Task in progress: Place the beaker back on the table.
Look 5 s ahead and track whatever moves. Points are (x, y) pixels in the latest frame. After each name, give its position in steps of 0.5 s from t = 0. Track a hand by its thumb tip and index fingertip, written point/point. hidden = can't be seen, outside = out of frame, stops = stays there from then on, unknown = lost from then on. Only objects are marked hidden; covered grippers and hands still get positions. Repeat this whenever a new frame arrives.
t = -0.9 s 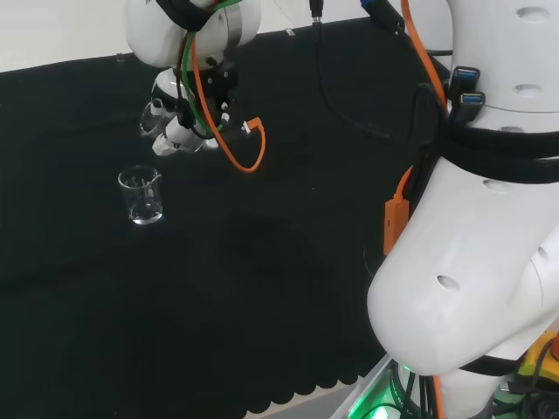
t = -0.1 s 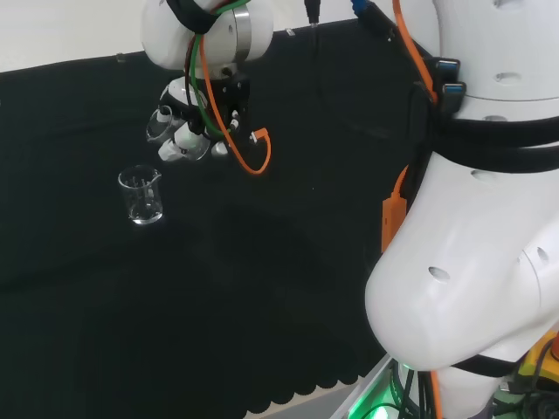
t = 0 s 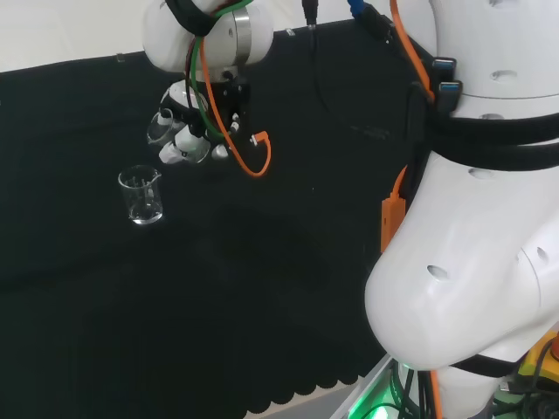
clear glass beaker: (179, 137) (184, 134) (187, 131) (189, 138) (189, 146) (187, 152) (187, 155) (187, 157) (189, 161) stops
white and black robot hand: (164, 157)/(162, 120) (169, 153)/(168, 116) (172, 147)/(172, 112) (174, 152)/(175, 118) (174, 158)/(177, 125) (172, 162)/(176, 131) (173, 164)/(177, 133) (173, 166)/(178, 136) (175, 169)/(180, 139) stops

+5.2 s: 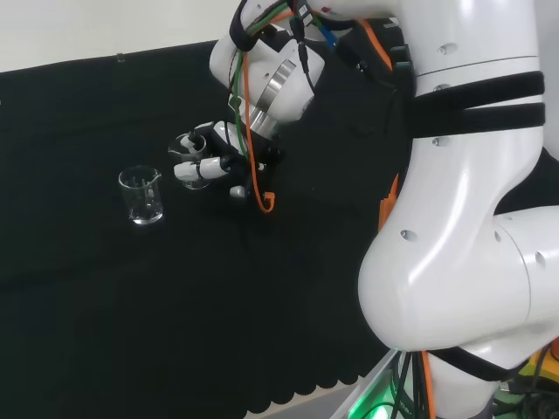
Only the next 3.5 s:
white and black robot hand: (177, 172)/(183, 141) (183, 179)/(185, 144) (186, 179)/(184, 140) (184, 178)/(182, 139) (182, 177)/(182, 138) (185, 173)/(185, 132) (191, 166)/(191, 124) (197, 160)/(197, 115)

